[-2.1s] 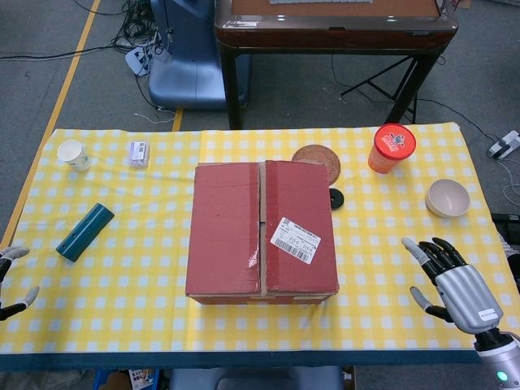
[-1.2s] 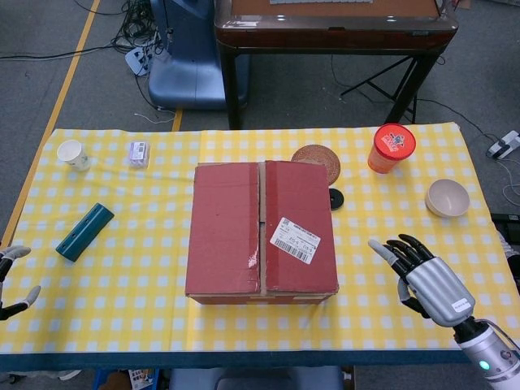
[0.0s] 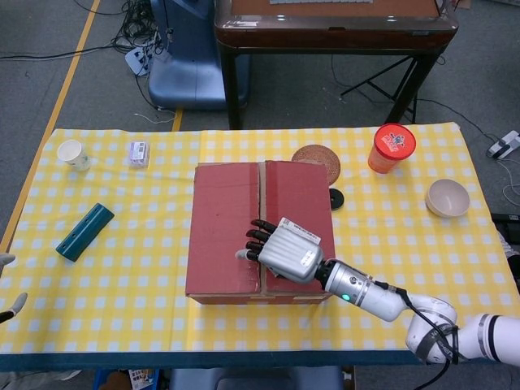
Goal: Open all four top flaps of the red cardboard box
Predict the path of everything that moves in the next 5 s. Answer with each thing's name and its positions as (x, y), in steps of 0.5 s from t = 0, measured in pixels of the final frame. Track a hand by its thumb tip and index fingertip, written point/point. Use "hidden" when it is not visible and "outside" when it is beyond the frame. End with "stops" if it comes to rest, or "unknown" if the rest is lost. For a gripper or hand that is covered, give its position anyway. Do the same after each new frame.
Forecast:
red cardboard box: (262, 232) (262, 232) (262, 231) (262, 229) (269, 229) (286, 229) (287, 232) (281, 233) stops
left robot hand: (25, 294)/(15, 257) (21, 297)/(9, 259) (19, 294)/(6, 257) (23, 291)/(10, 253) (29, 288)/(18, 251) (40, 286)/(30, 248) (64, 276)/(59, 237) (121, 273)/(125, 236) (194, 279)/(211, 245) (242, 287)/(262, 256) (260, 288)/(279, 257)
right robot hand: (270, 268)/(236, 255) (275, 266)/(244, 253) (290, 256)/(256, 239) (319, 257)/(283, 234) (356, 264)/(318, 236) (396, 274)/(358, 242) (402, 272)/(370, 245) (389, 266)/(363, 240) (380, 263)/(357, 232) (383, 262)/(362, 232) (388, 263)/(367, 232)

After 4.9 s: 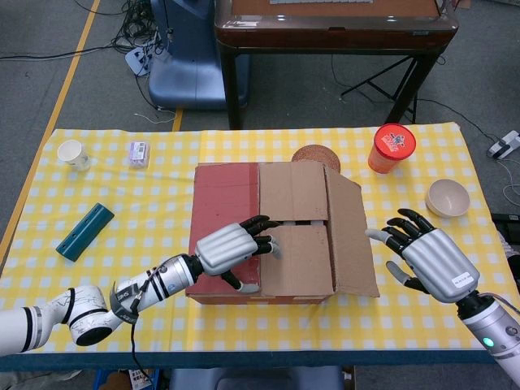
red cardboard box: (279, 233) (279, 233) (279, 233) (275, 233) (272, 232) (272, 232) (270, 230) (255, 228) (255, 235) stops
left robot hand: (258, 288)/(279, 258) (264, 289)/(276, 254) (260, 282)/(266, 254) (252, 276)/(256, 247) (239, 263)/(239, 231) (220, 246)/(216, 217) (202, 233)/(194, 205) (179, 217)/(169, 190) (150, 207)/(138, 184) (123, 209)/(114, 182) (101, 223)/(90, 195)
right robot hand: (388, 263)/(366, 232) (391, 263)/(370, 232) (392, 263)/(371, 232) (392, 263)/(372, 232) (392, 263)/(371, 232) (389, 263)/(369, 232) (388, 262)/(367, 231) (389, 262)/(369, 231) (388, 262)/(367, 231) (375, 262)/(353, 232) (355, 248)/(329, 210)

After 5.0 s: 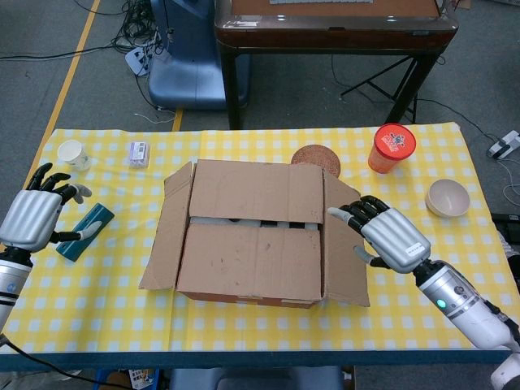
red cardboard box: (257, 235) (257, 235) (257, 235) (255, 232) (255, 232) (255, 232) (255, 232) (255, 222) (254, 217) (254, 222) (254, 228)
left robot hand: (101, 223)/(90, 195) (95, 232)/(85, 203) (90, 235)/(80, 206) (87, 236)/(77, 208) (85, 238)/(76, 210) (84, 239)/(75, 211) (80, 239)/(72, 212) (79, 240)/(70, 213) (79, 243)/(69, 215) (76, 245)/(67, 217) (78, 242)/(70, 214)
right robot hand: (355, 248)/(329, 210) (318, 233)/(289, 192) (297, 232)/(266, 186) (293, 222)/(265, 174) (292, 223)/(264, 178) (290, 217)/(261, 168) (288, 185)/(262, 130) (294, 141)/(275, 80) (300, 124)/(287, 63) (297, 134)/(284, 77) (296, 170)/(277, 121)

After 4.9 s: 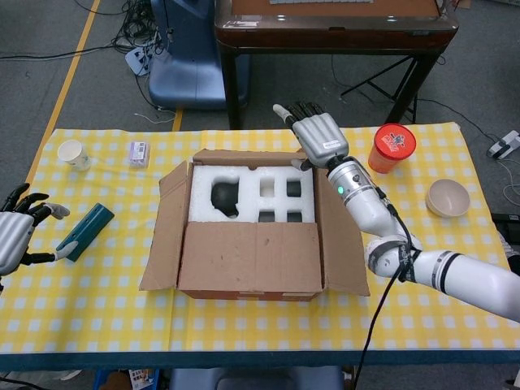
left robot hand: (76, 242)/(69, 214) (82, 243)/(74, 214) (84, 243)/(76, 214) (83, 244)/(75, 216) (85, 245)/(77, 216) (86, 245)/(79, 216) (88, 244)/(81, 216) (91, 243)/(83, 216) stops
right robot hand: (292, 162)/(275, 106) (310, 201)/(286, 177) (315, 225)/(292, 212) (312, 231)/(291, 221) (313, 232)/(292, 224) (313, 232)/(293, 227) (313, 232)/(293, 231) (316, 233)/(293, 231) (320, 238)/(291, 235) (323, 257)/(290, 254) (324, 286)/(290, 285)

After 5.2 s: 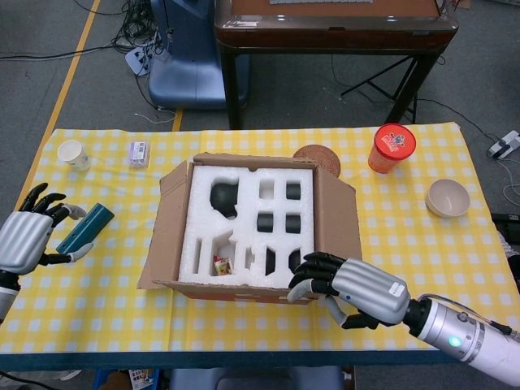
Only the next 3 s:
red cardboard box: (253, 231) (252, 246) (251, 260) (251, 256) stops
left robot hand: (93, 244)/(85, 215) (93, 245)/(86, 217) (92, 244)/(85, 216) (78, 241)/(74, 211) (57, 244)/(54, 214) (41, 260)/(34, 231) (37, 282)/(29, 252)
right robot hand: (323, 298)/(289, 299) (331, 323)/(293, 326) (341, 309)/(304, 307) (367, 258)/(337, 243) (407, 240)/(383, 218) (427, 252)/(405, 228) (434, 263)/(411, 239)

